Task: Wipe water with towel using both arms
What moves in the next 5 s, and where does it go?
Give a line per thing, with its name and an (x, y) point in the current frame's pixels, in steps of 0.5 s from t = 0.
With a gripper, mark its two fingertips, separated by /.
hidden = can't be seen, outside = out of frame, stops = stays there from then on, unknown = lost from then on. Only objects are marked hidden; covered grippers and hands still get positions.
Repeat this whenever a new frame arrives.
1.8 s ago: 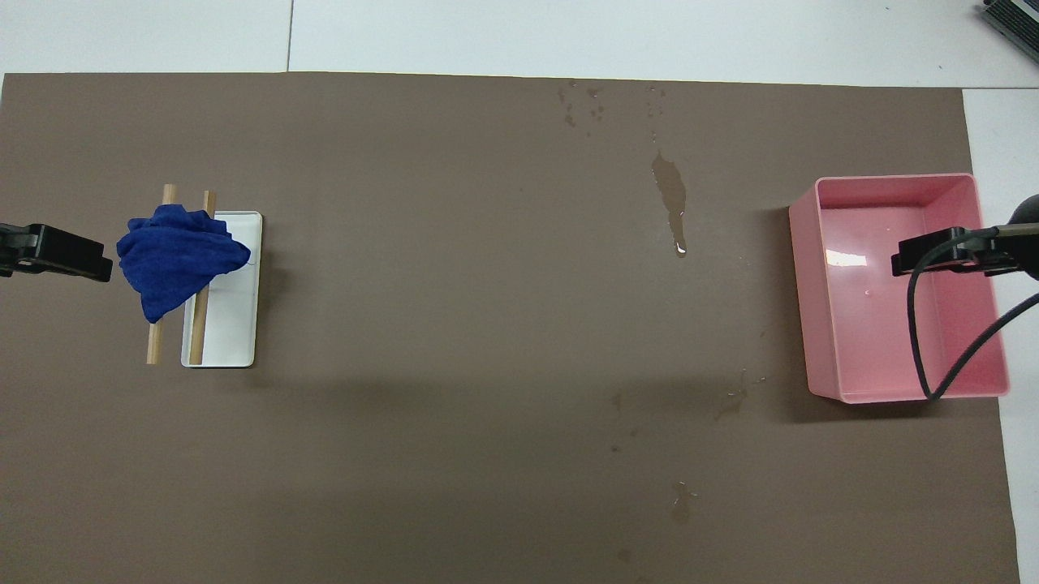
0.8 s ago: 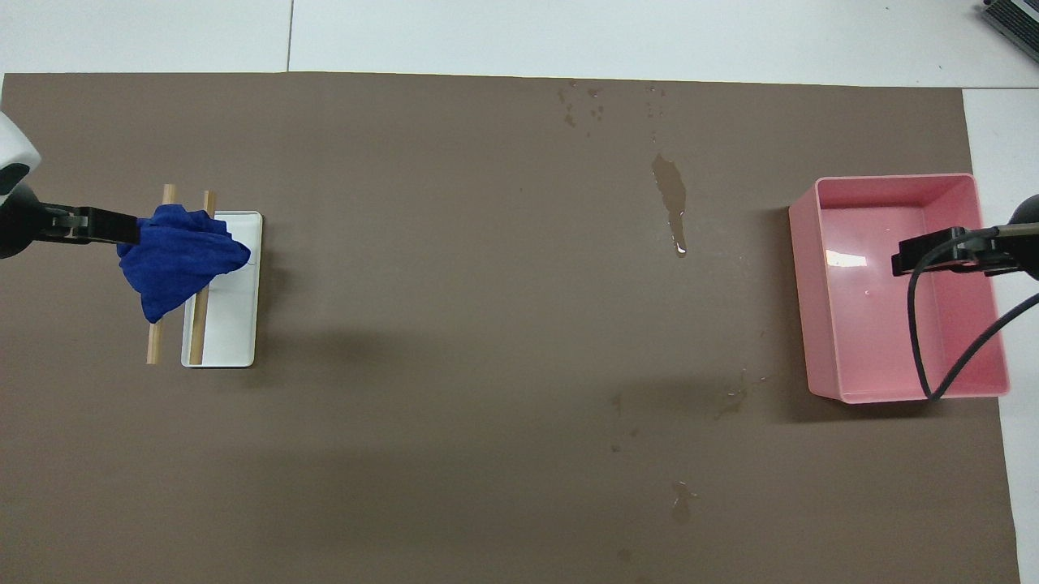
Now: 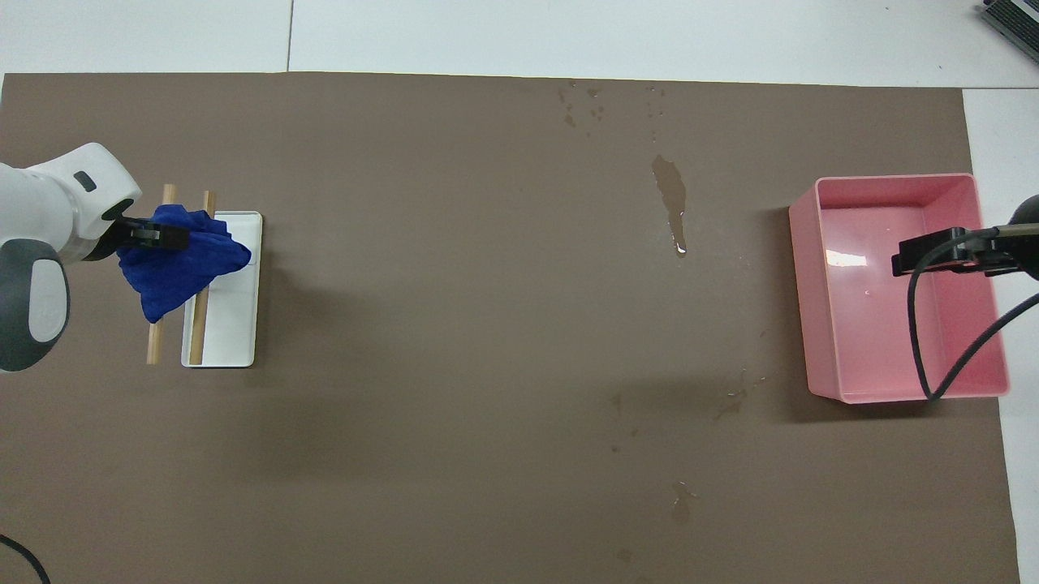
blue towel: (179, 260) (179, 260) (179, 260) (180, 258) (237, 237) (366, 217) (505, 206) (603, 204) (662, 206) (671, 202) (674, 211)
robot's left gripper: (175, 236)/(104, 229) (183, 240)/(118, 236) (171, 240)/(140, 238) (158, 243)/(134, 243) (211, 217)/(200, 232) (336, 205)/(334, 226) (474, 193)/(477, 216) (577, 210)/(582, 234) (625, 205)/(630, 229) (636, 202)/(641, 226) (638, 206)/(643, 230)
robot's right gripper: (986, 266)/(899, 266) (986, 266)/(899, 266) (986, 266)/(899, 266) (986, 266)/(899, 266) (986, 266)/(899, 266) (957, 275)/(876, 261) (847, 270)/(789, 217) (758, 223)/(740, 137) (688, 209)/(684, 118) (670, 217)/(670, 126) (665, 221)/(664, 133)

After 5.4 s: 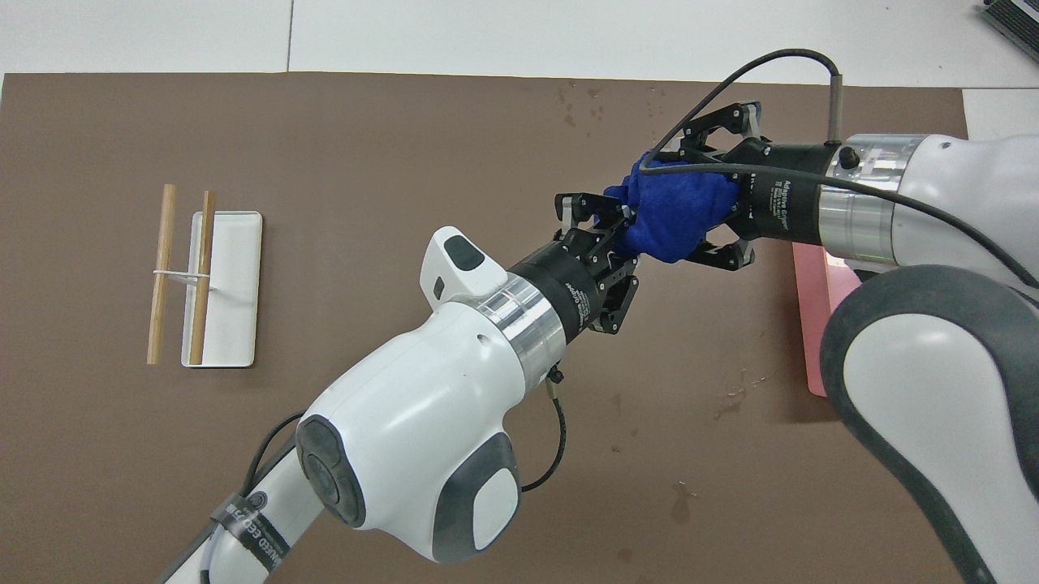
blue towel: (674, 209) (669, 212) (659, 218) (655, 236) (681, 248) (711, 234) (715, 212) (699, 190) (683, 166) (668, 144) (670, 144)
robot's left gripper: (639, 205)/(644, 229) (639, 203)/(644, 227) (637, 198)/(647, 242) (545, 142)/(565, 225) (437, 117)/(444, 198) (346, 156)/(314, 220) (281, 239)/(205, 253) (152, 260)/(67, 262) (119, 272)/(32, 278) (109, 277)/(18, 274) (111, 280)/(21, 276)
robot's right gripper: (655, 207)/(654, 155) (652, 189)/(651, 178) (650, 190)/(650, 179) (644, 211)/(641, 201) (668, 228)/(664, 220) (714, 224)/(707, 220) (712, 202)/(705, 200) (699, 184)/(692, 184) (678, 160)/(671, 160) (672, 128)/(666, 129) (674, 127)/(668, 128)

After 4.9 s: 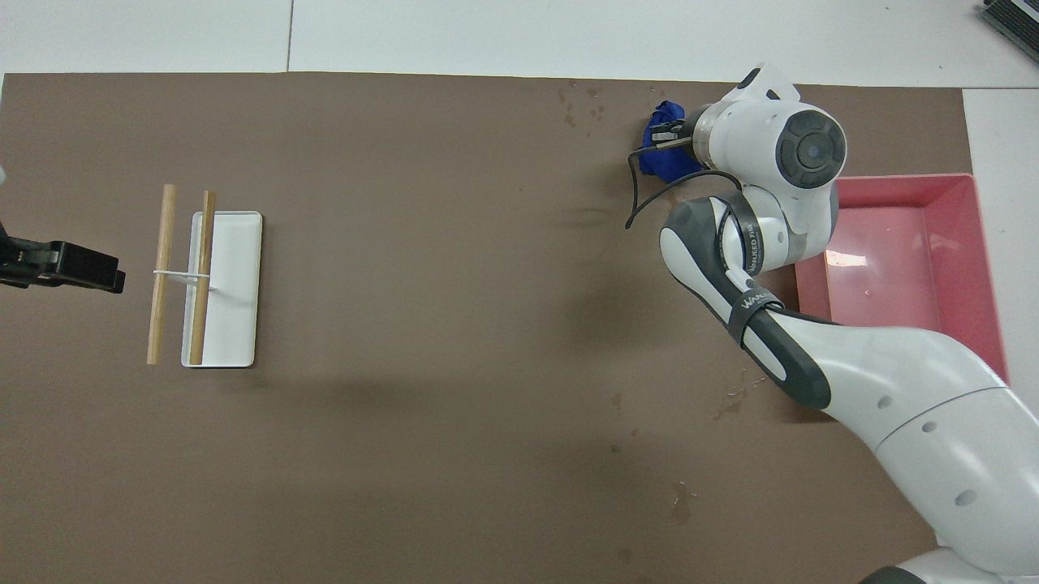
blue towel: (670, 143) (667, 151) (667, 156) (670, 183) (666, 210) (646, 223) (637, 213) (663, 192) (699, 179) (704, 198) (683, 225)
robot's right gripper: (676, 126)/(669, 127) (669, 138)/(662, 139) (670, 150)/(663, 150) (673, 181)/(666, 181) (666, 209)/(660, 207) (633, 218)/(628, 214) (635, 198)/(630, 195) (672, 176)/(666, 175) (717, 160)/(711, 162) (716, 186)/(710, 187) (688, 216)/(683, 215)

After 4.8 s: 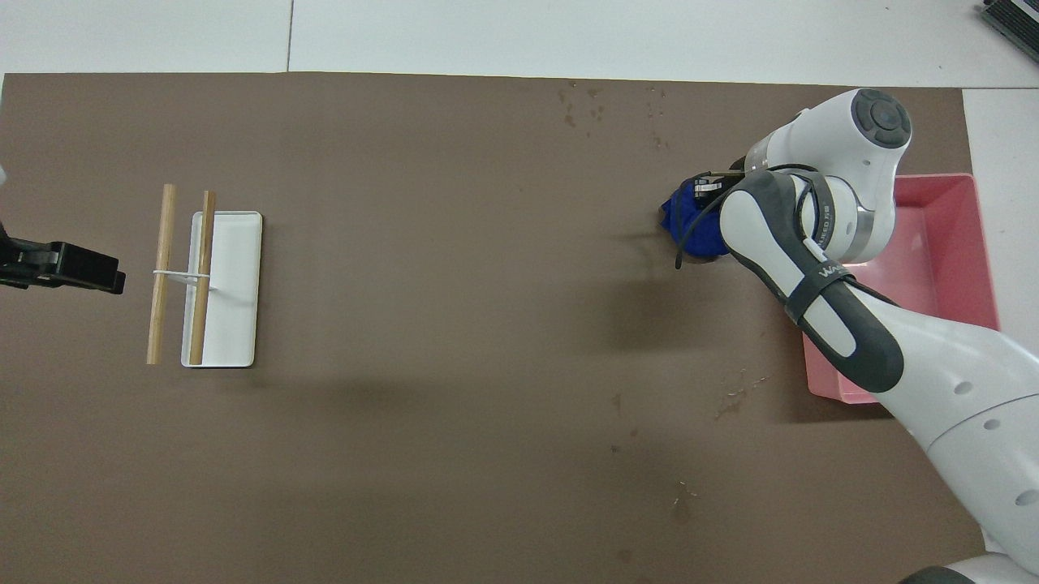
blue towel: (700, 217) (666, 233) (712, 224) (836, 229) (953, 242) (908, 271) (872, 290) stops
robot's right gripper: (706, 207)/(700, 207) (669, 223)/(664, 221) (715, 211)/(709, 210) (839, 213)/(831, 213) (979, 225)/(970, 227) (923, 257)/(915, 259) (930, 261)/(908, 266) (984, 225)/(911, 240) (1012, 215)/(929, 227) (1004, 213)/(920, 227) (1019, 225)/(931, 239)

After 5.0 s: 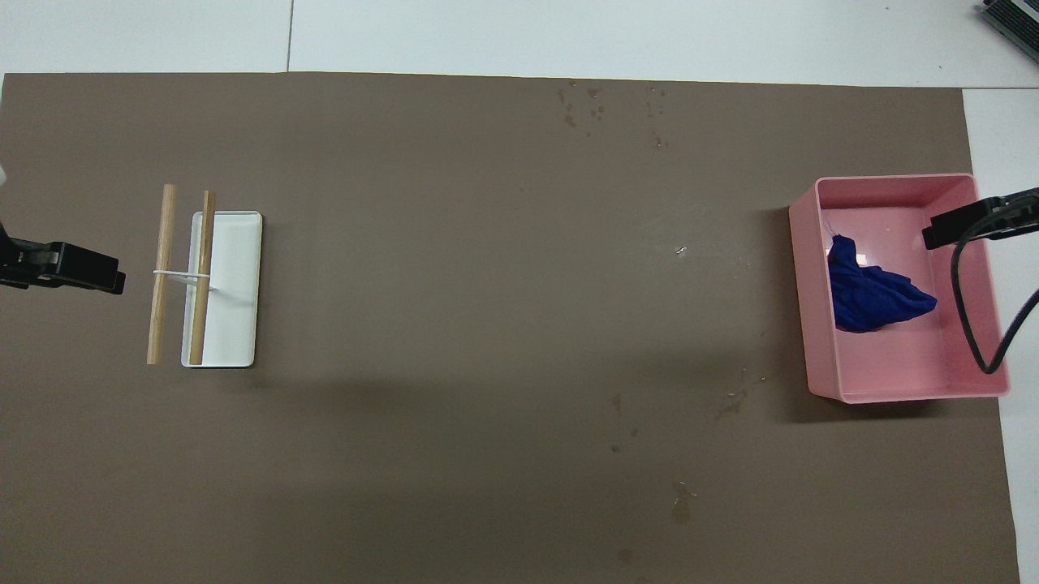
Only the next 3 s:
robot's right gripper: (1019, 225)/(932, 238) (1029, 225)/(939, 240) (1014, 231)/(924, 243) (1019, 258)/(934, 260) (1020, 235)/(933, 235) (1024, 227)/(936, 227) (1024, 227)/(937, 227)

